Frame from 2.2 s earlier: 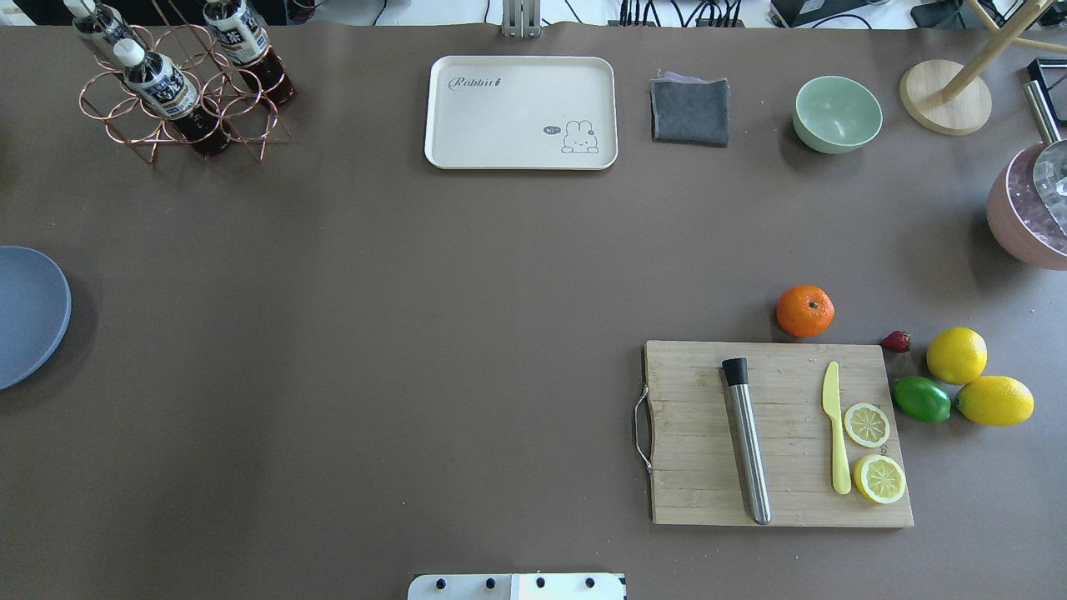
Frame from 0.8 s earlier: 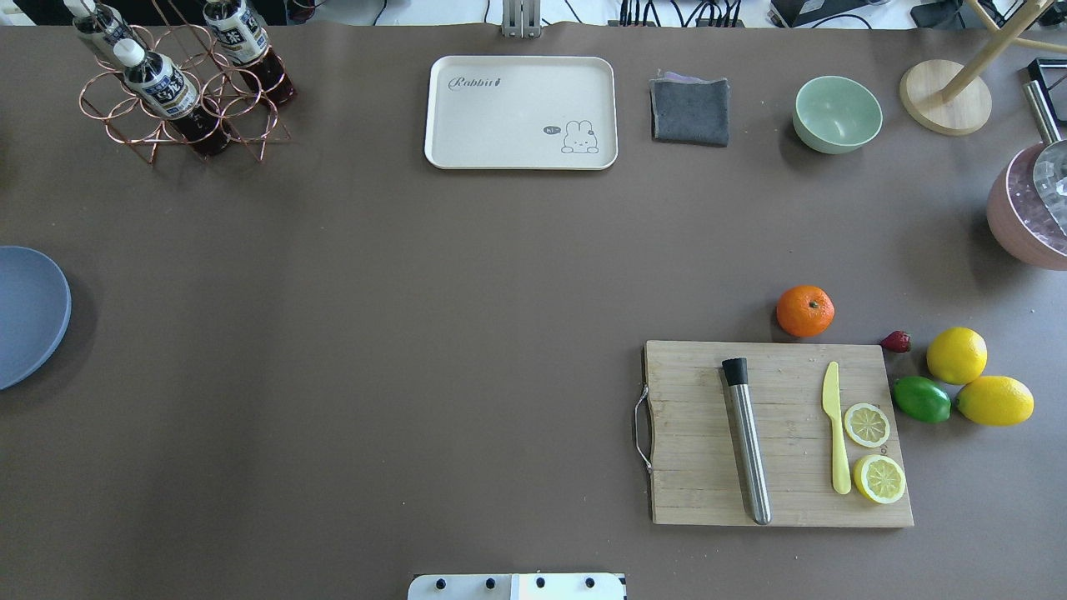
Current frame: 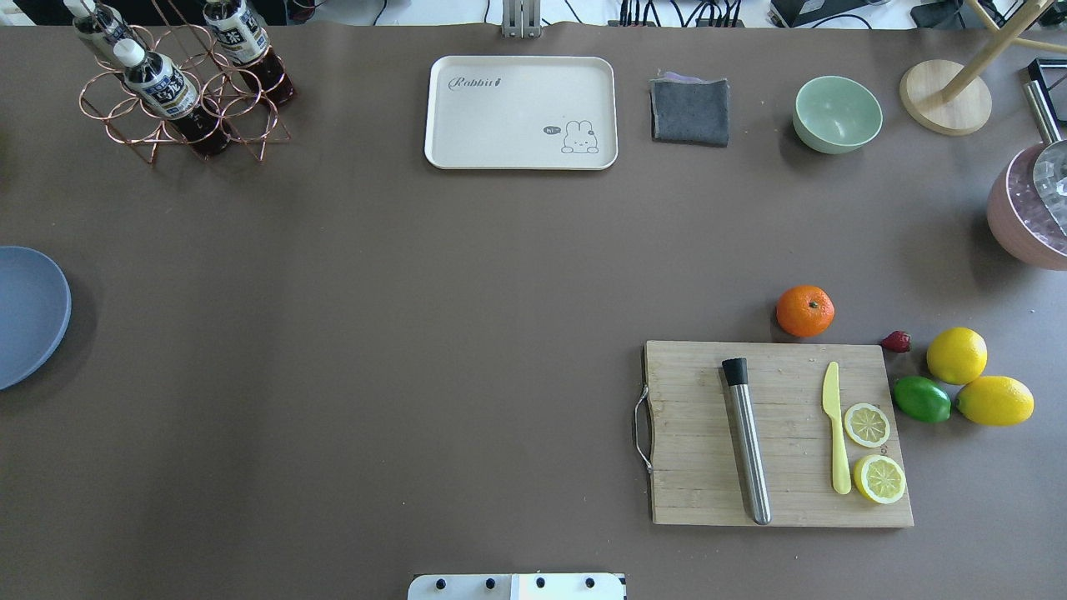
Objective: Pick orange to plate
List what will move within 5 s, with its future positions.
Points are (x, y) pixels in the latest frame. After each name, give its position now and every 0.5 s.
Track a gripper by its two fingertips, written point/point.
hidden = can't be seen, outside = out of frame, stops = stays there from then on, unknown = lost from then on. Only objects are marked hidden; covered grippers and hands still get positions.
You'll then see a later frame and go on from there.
blue plate: (0, 320) (0, 320) (0, 320) (0, 320) (0, 320) (0, 320) (0, 320) (0, 320) (0, 321) (13, 313) (66, 277)
robot's right gripper: outside outside outside outside (1049, 257)/outside (1029, 263)/outside (1020, 274)/(1064, 258) (1012, 277)/(1055, 260) (1004, 279)/(1047, 261) stops

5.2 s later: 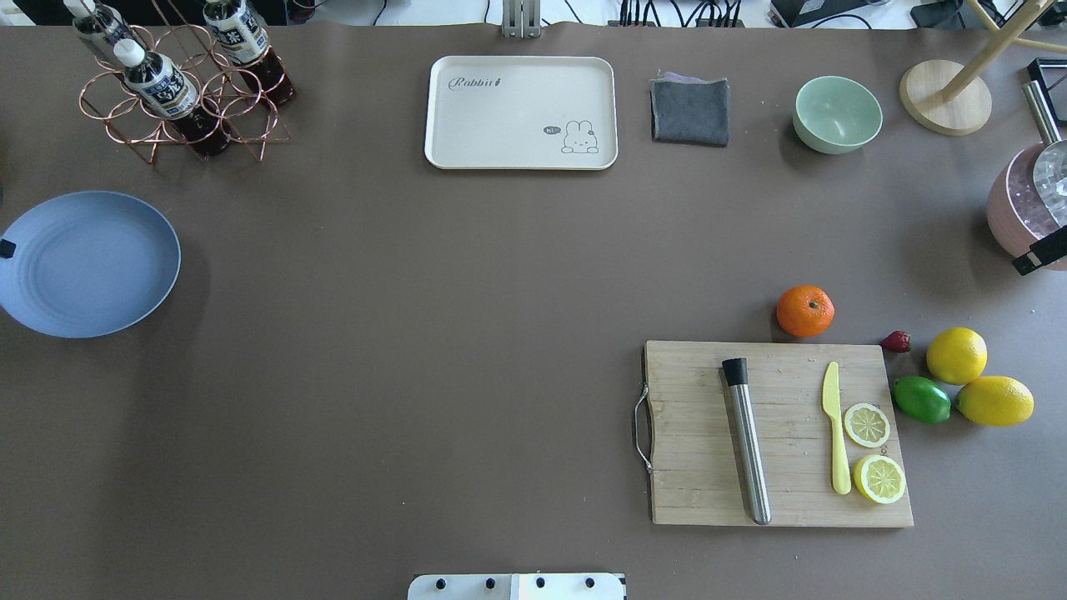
blue plate: (87, 263) (242, 280) (398, 296) (495, 314) (524, 326) stops
robot's left gripper: outside (110, 243)/(113, 242) (317, 293)/(319, 293) (418, 333)/(421, 332) (443, 339)/(450, 337) (411, 338)/(464, 325) (354, 302)/(410, 284) (331, 286)/(390, 266) (322, 289)/(381, 269) stops
robot's right gripper: (1000, 279)/(1042, 261) (994, 282)/(1037, 264) (987, 281)/(1030, 263) (973, 273)/(1016, 255) (956, 265)/(999, 248) (886, 256)/(933, 241) (786, 271)/(838, 258) (767, 297)/(820, 283) (767, 315)/(819, 299) (765, 325)/(815, 309) (769, 325)/(810, 311)

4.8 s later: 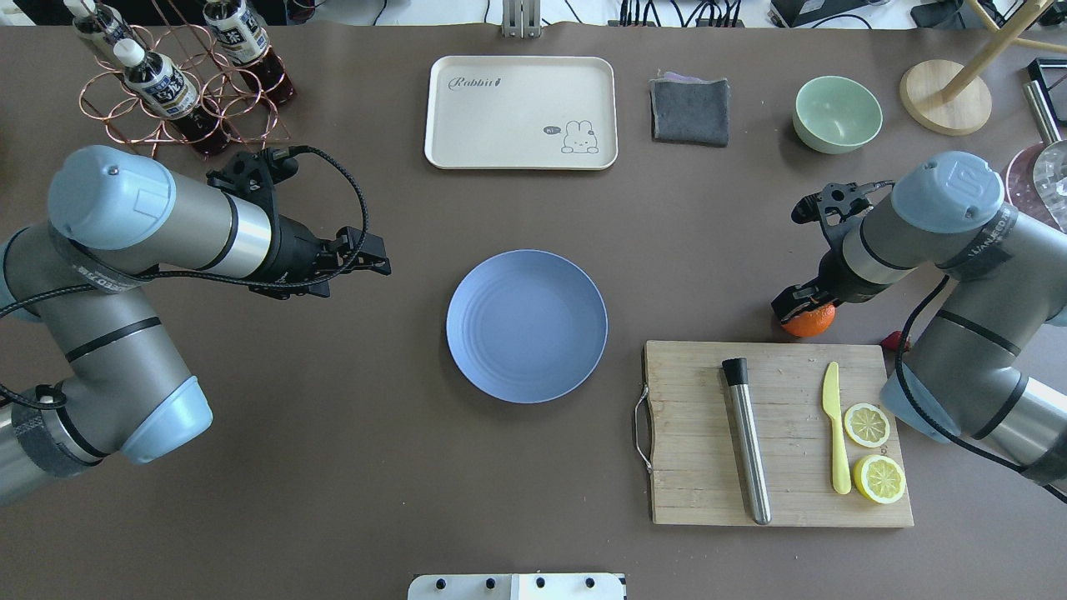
orange: (807, 310) (781, 305) (658, 301) (542, 322) (529, 326) stops
robot's left gripper: (319, 289)/(379, 269) (317, 286)/(376, 265) (250, 254)/(313, 234) (160, 227)/(224, 215) (151, 224)/(215, 212) (151, 224)/(215, 212) (150, 224)/(214, 212) (80, 190)/(148, 185) outside outside outside
robot's right gripper: (768, 326)/(814, 311) (755, 318)/(797, 304) (617, 308)/(665, 302) (497, 330)/(549, 327) (490, 333)/(540, 331) (492, 339)/(542, 336) (486, 334)/(549, 330) (563, 268)/(627, 269) (810, 210)/(867, 201) (1057, 230)/outside outside

